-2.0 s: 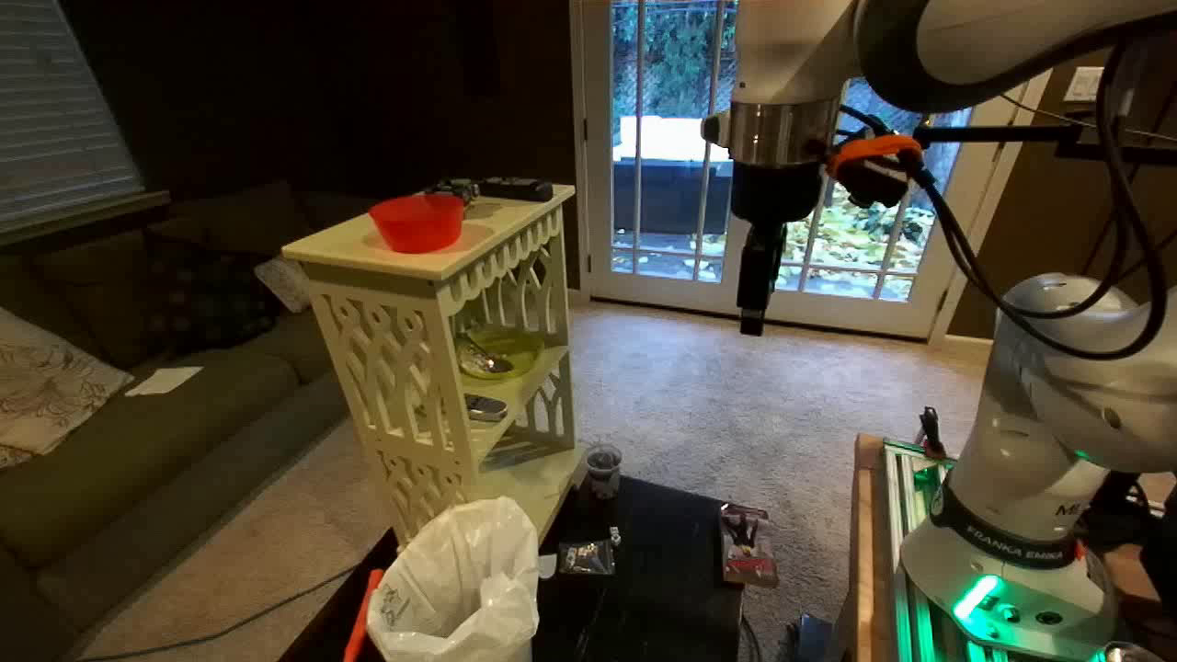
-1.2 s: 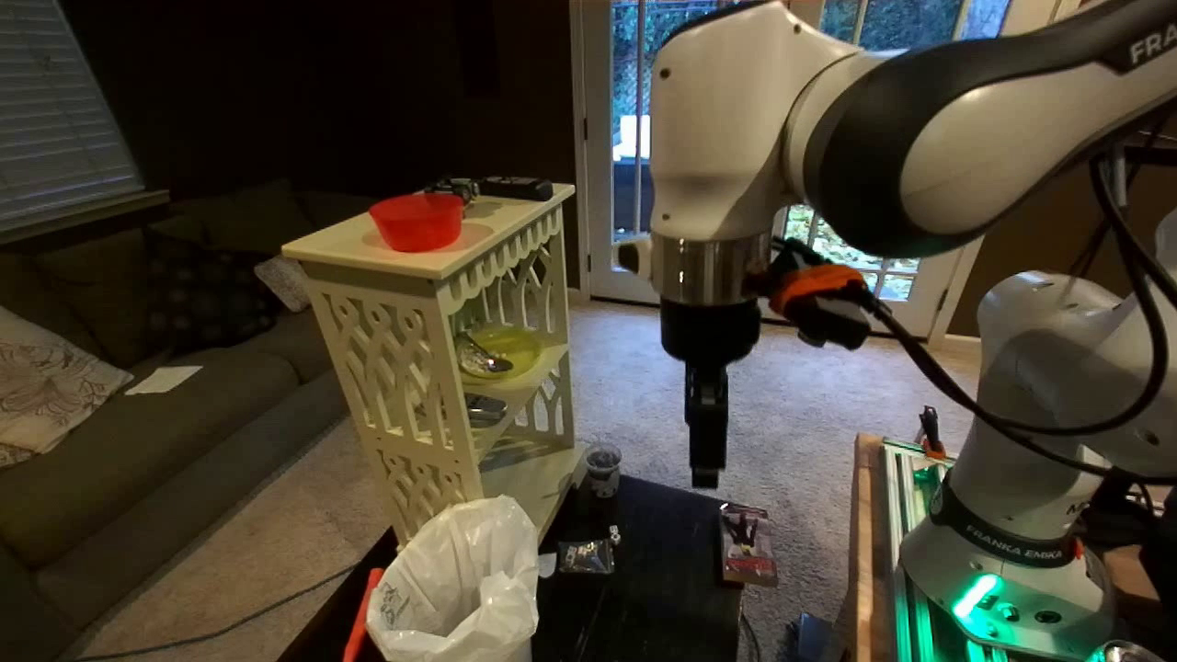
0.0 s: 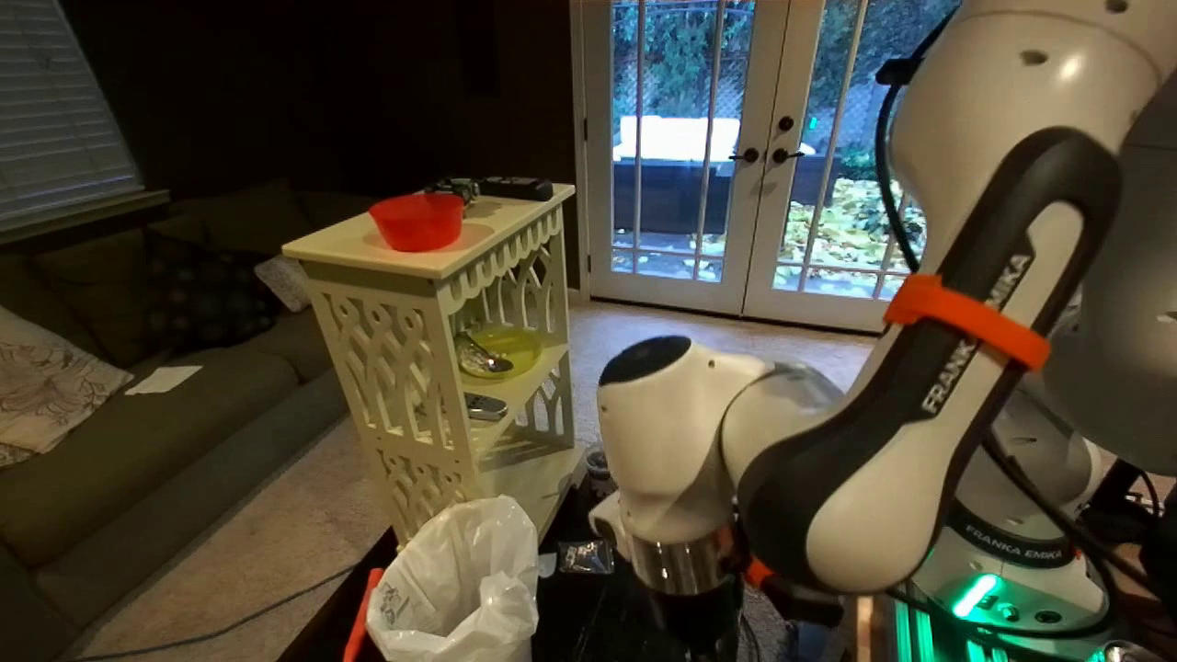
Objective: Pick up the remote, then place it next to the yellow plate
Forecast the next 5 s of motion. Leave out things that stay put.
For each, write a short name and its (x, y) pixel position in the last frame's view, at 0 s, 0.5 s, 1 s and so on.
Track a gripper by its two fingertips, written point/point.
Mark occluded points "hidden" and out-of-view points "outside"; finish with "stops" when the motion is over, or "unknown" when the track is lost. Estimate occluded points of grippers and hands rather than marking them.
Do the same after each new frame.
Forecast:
gripper: (705, 649)/outside outside outside outside outside outside outside outside outside outside outside

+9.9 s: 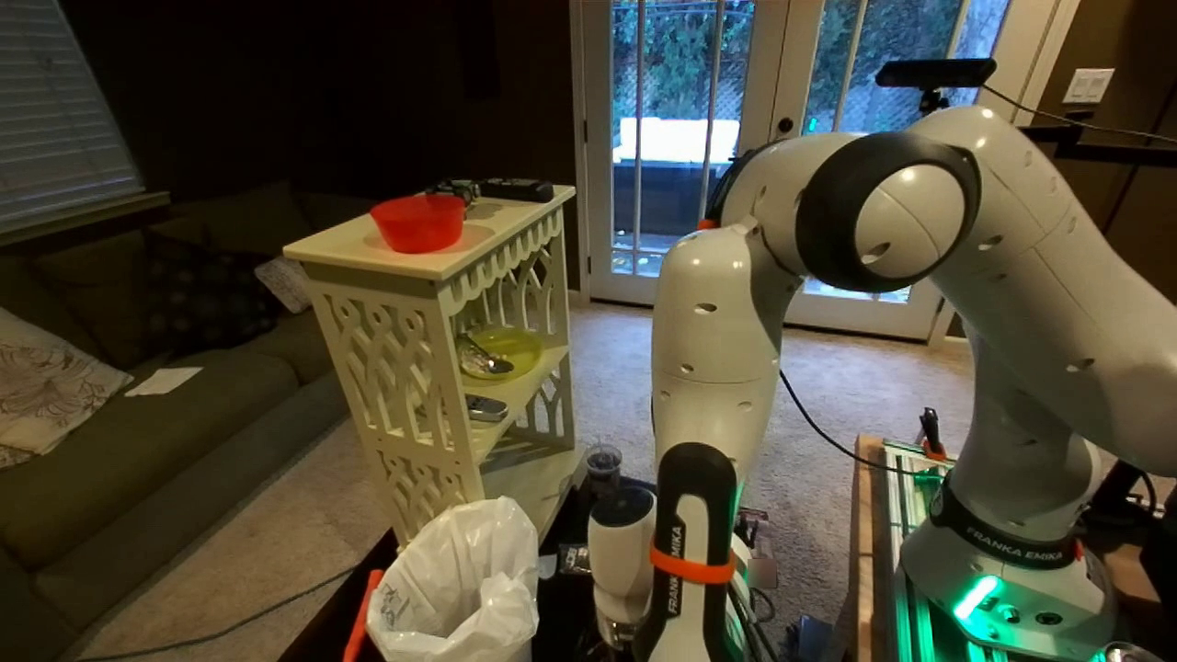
black remote control: hidden (642, 557) (643, 536) (632, 488) (608, 430) (581, 375) (533, 369) (517, 357) (493, 348) (481, 366) (470, 375)
gripper: outside (673, 597)/(643, 620) (688, 537)/(656, 559) (686, 474)/(663, 497) (656, 388)/(634, 405) (611, 386)/(587, 402) (556, 383)/(532, 395) (546, 374)/(521, 386) (511, 362)/(486, 375) (498, 385)/(474, 401) (494, 394)/(469, 410)

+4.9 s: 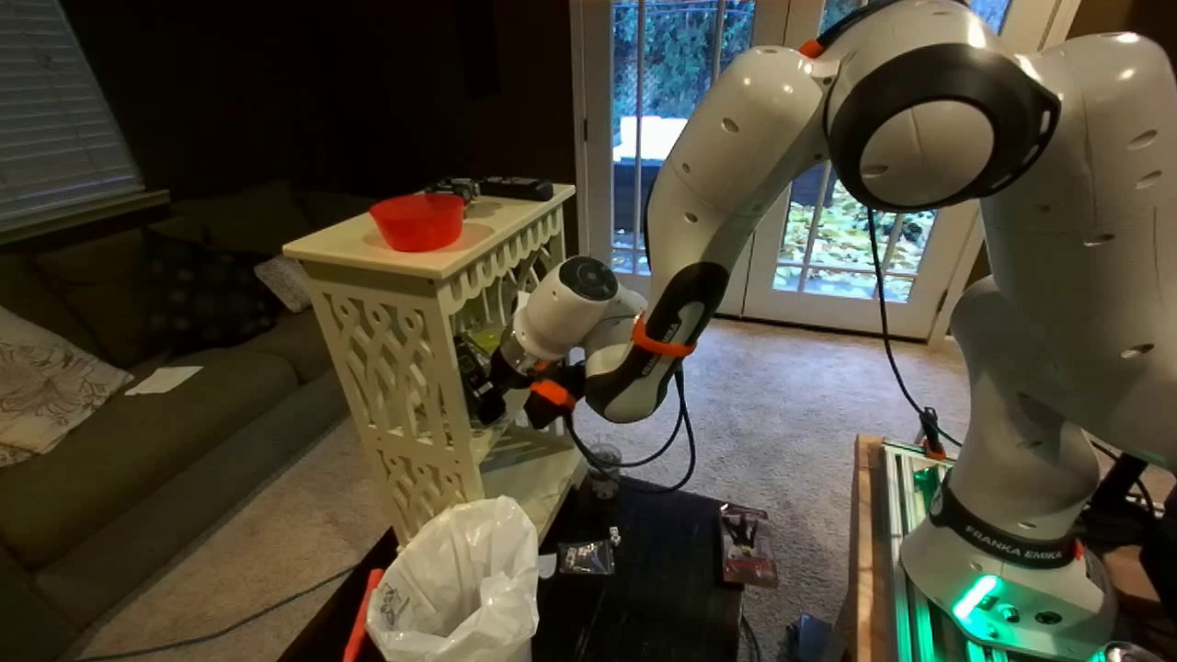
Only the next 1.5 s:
gripper: (495, 394)/(471, 410) (481, 376)/(456, 389) (478, 370)/(450, 384) (489, 364)/(450, 382)

